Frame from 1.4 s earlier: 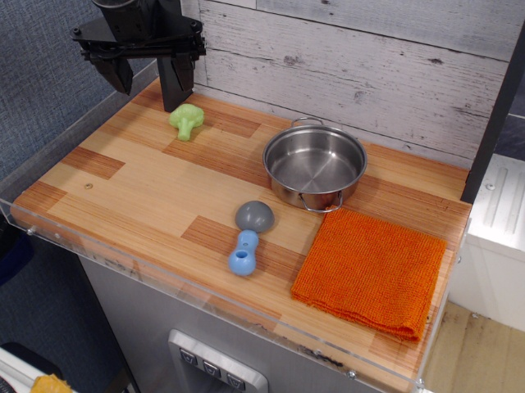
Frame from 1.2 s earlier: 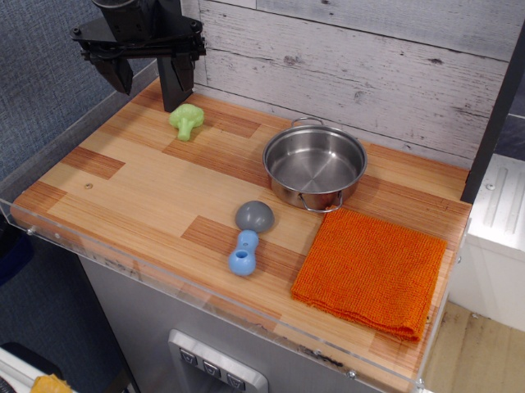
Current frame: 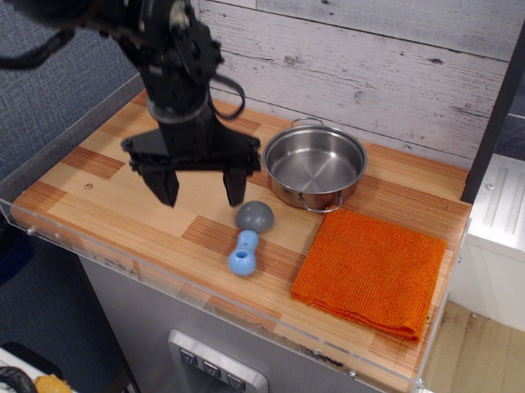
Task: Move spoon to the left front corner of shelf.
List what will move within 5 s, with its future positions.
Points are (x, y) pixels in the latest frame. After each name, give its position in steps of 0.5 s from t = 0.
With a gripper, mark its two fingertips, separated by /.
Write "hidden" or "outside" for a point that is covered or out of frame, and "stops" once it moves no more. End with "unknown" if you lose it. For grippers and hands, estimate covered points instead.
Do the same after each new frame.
gray spoon with blue handle: (250, 235) (250, 235) (250, 235) (239, 226) (231, 188) (176, 142) (110, 123) (98, 153) (96, 164) (97, 170) (98, 172)
black robot gripper: (171, 205)/(235, 205) (202, 247)/(266, 255) (223, 258)/(267, 267) (217, 247)/(254, 255) (210, 207)/(244, 213) (158, 163)/(190, 166) (96, 146)/(129, 147) (84, 175)/(116, 176) (78, 186)/(118, 185) (74, 193)/(124, 189) (82, 190)/(139, 186)

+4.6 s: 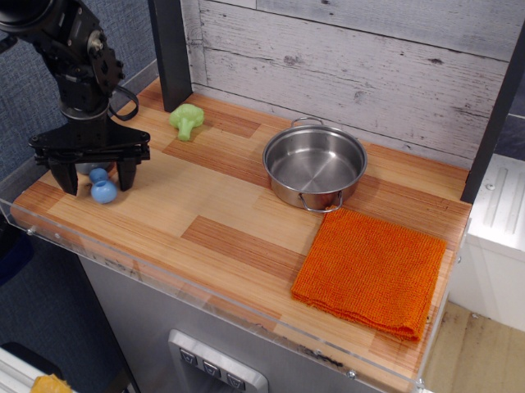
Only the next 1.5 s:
black robot gripper: (73, 194)/(125, 190) (80, 177)/(137, 173) (69, 110)/(131, 108) (61, 84)/(126, 81)

